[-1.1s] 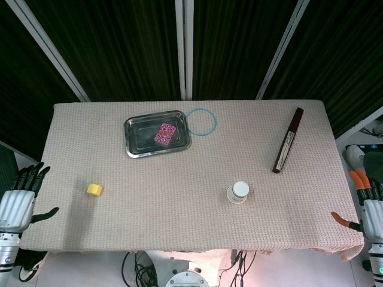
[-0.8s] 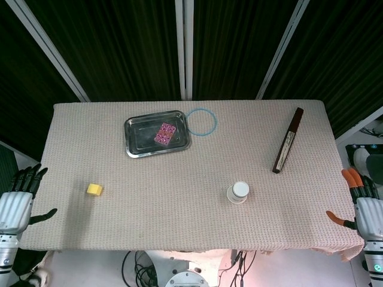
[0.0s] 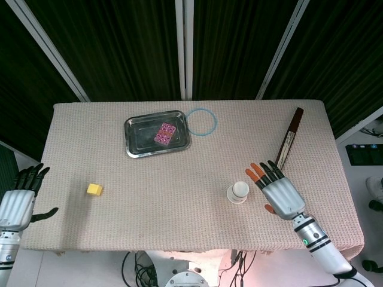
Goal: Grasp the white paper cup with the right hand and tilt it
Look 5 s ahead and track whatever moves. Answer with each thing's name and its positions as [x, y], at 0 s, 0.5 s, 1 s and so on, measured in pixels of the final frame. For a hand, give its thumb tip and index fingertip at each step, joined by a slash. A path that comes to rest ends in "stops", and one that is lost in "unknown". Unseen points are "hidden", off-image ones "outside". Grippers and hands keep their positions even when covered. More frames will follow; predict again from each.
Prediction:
white paper cup: [238, 192] [238, 192] [238, 192] [237, 191] [231, 188] [223, 186] [228, 188] [232, 188] [232, 189] [228, 188] [224, 185]
right robot hand: [266, 206]/[247, 170] [235, 201]/[215, 176] [236, 201]/[216, 176] [237, 197]/[226, 184] [233, 193]/[226, 180] [225, 194]/[224, 175] [231, 198]/[227, 170] [235, 203]/[224, 166] [235, 202]/[220, 175] [226, 198]/[219, 178] [220, 193]/[219, 174]

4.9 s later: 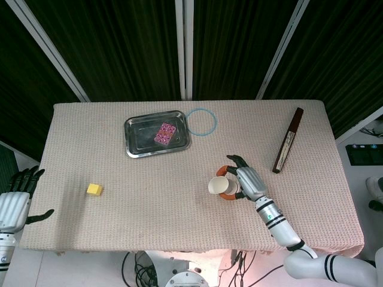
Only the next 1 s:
right robot hand: [220, 194]/[217, 175] [224, 188]/[224, 170] [224, 198]/[221, 175]

